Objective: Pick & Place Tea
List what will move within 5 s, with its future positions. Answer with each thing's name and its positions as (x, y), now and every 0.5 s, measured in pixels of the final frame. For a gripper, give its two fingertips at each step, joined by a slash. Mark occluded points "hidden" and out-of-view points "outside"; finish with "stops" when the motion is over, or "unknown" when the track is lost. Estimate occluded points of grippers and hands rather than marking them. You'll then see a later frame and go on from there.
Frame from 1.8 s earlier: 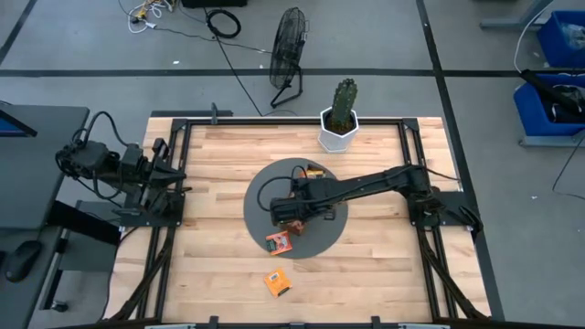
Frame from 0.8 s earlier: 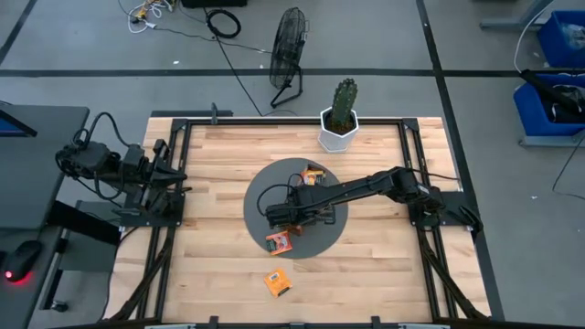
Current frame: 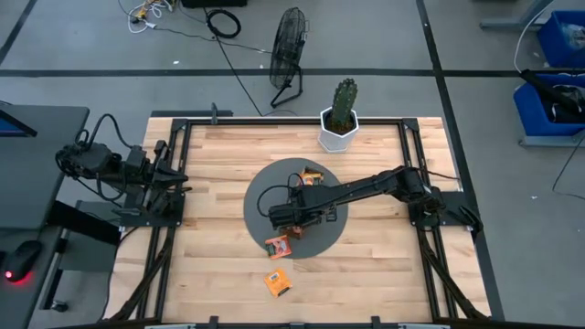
robot's left gripper: (190, 179)/(189, 179) (191, 177)/(190, 177) (192, 177)/(192, 178) (195, 178)/(195, 179) (221, 194)/(221, 194) (234, 203)/(234, 203) (238, 216)/(238, 216) (240, 245)/(240, 247) (262, 236)/(266, 241) (262, 248)/(268, 250) (266, 260)/(272, 262)
robot's right gripper: (300, 217)/(307, 217) (296, 219)/(306, 215) (283, 220)/(286, 216) (263, 205)/(265, 203) (262, 195)/(264, 193) (278, 196)/(280, 194) (297, 213)/(298, 211) (303, 216)/(305, 214) (307, 224)/(308, 222) (311, 226)/(313, 224) (313, 224)/(315, 221)

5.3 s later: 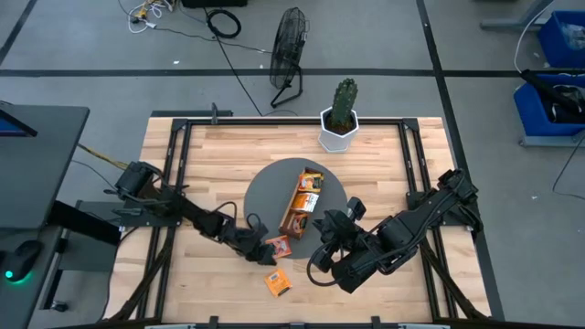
red tea packet: (279, 247) (281, 247) (284, 246) (288, 252) (288, 255) (279, 247) (266, 234) (263, 222) stops
robot's left gripper: (270, 263)/(276, 265) (271, 257)/(277, 259) (273, 255)/(277, 256) (279, 249)/(279, 249) (276, 260)/(276, 260) (264, 246)/(264, 246) (251, 238)/(251, 238) (251, 218)/(251, 218) (242, 216)/(242, 216) stops
robot's right gripper: (313, 224)/(315, 221) (314, 224)/(315, 221) (314, 223)/(315, 220) (314, 222)/(315, 220) (313, 219)/(314, 217) (286, 222)/(287, 219) (273, 217)/(274, 211) (265, 221)/(267, 210) (265, 215)/(267, 204) (260, 211)/(262, 200) (260, 217)/(262, 207)

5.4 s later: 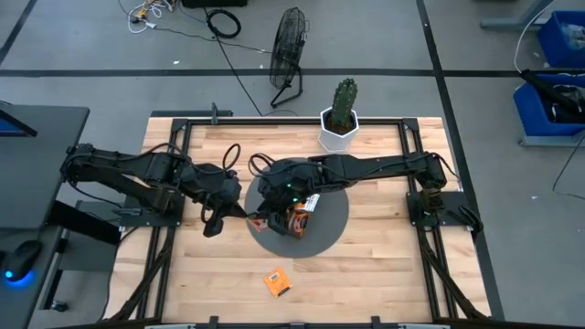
red tea packet: (259, 221) (265, 202) (267, 173) (261, 167) (258, 167) (255, 178) (254, 188) (253, 197) (253, 199) (255, 201) (271, 203)
robot's left gripper: (245, 216)/(245, 216) (249, 208)/(248, 210) (254, 168)/(253, 178) (257, 162)/(254, 178) (256, 166)/(255, 171) (254, 178)/(254, 179) (247, 190)/(247, 191) (248, 199)/(248, 200) (248, 202)/(248, 203) stops
robot's right gripper: (257, 218)/(258, 211) (262, 204)/(262, 204) (271, 163)/(271, 163) (267, 158)/(267, 158) (260, 155)/(260, 155) (261, 162)/(262, 160) (265, 170)/(270, 160) (254, 195)/(258, 183) (255, 203)/(259, 191) (252, 201)/(253, 195) (255, 194)/(255, 193)

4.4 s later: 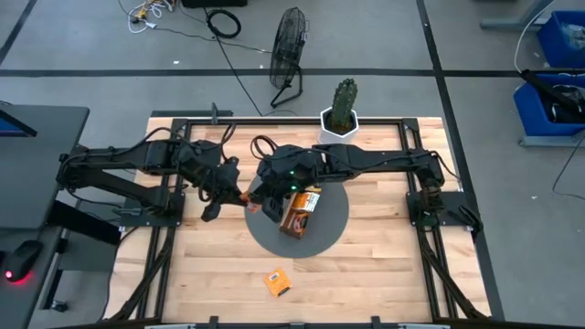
red tea packet: (252, 200) (268, 202) (283, 204) (298, 207) (293, 219) (293, 221) stops
robot's left gripper: (247, 203)/(246, 204) (249, 201)/(247, 206) (243, 184)/(241, 191) (227, 172)/(226, 178) (223, 170)/(222, 176) (223, 170)/(222, 176) (223, 169)/(223, 175) (223, 169)/(223, 175) (223, 170)/(223, 175) (223, 170)/(223, 176) (225, 175)/(225, 180)
robot's right gripper: (251, 202)/(254, 194) (252, 196)/(252, 196) (272, 190)/(272, 190) (305, 188)/(305, 188) (302, 210)/(302, 210) (307, 213)/(307, 213) (304, 212)/(304, 212) (303, 214)/(303, 214) (301, 212)/(306, 213) (285, 217)/(295, 216) (283, 268)/(287, 260)

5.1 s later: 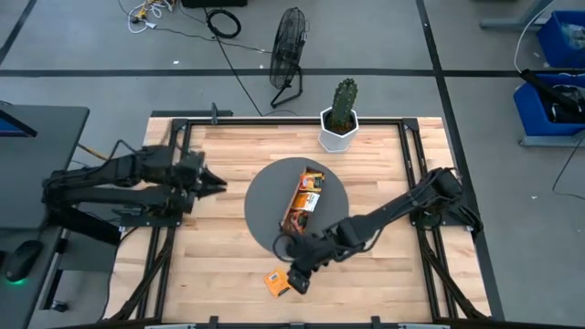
orange tea packet: (278, 282) (278, 282) (278, 282) (278, 282) (283, 284) (284, 284) (288, 280) (299, 277) (308, 267) stops
robot's left gripper: (227, 183)/(226, 188) (236, 224)/(236, 228) (253, 246)/(255, 252) (262, 263)/(267, 270) (270, 277)/(276, 284) (269, 275)/(275, 280) (275, 274)/(275, 274) (288, 276)/(288, 276) (296, 268)/(296, 268) (298, 265)/(298, 265) (300, 264)/(300, 264)
robot's right gripper: (287, 274)/(290, 267) (304, 274)/(308, 268) (320, 271)/(323, 264) (339, 272)/(341, 265) (342, 275)/(344, 267) (339, 272)/(342, 264) (338, 271)/(341, 263) (336, 273)/(337, 264) (326, 269)/(325, 261) (323, 267)/(321, 260) (319, 266)/(316, 257)

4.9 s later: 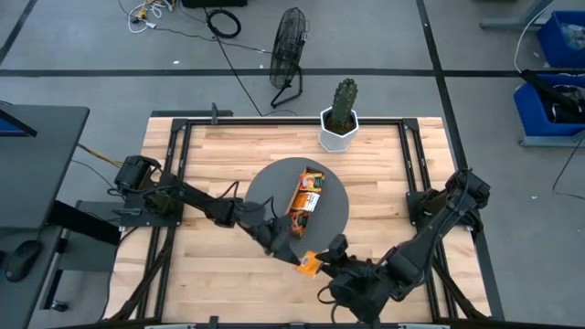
orange tea packet: (310, 264) (312, 262) (315, 250) (313, 236) (310, 213) (304, 206) (299, 209) (296, 216) stops
robot's left gripper: (299, 265)/(299, 265) (300, 264)/(300, 264) (305, 256)/(305, 256) (307, 249)/(306, 251) (301, 232)/(301, 233) (274, 202)/(274, 202) (231, 176)/(231, 177) (213, 172)/(213, 172) stops
robot's right gripper: (320, 267)/(316, 257) (316, 264)/(315, 261) (316, 251)/(316, 251) (322, 238)/(322, 238) (317, 213)/(317, 213) (320, 196)/(320, 196) (304, 203)/(304, 203) (303, 215)/(303, 215) (298, 217)/(298, 217) stops

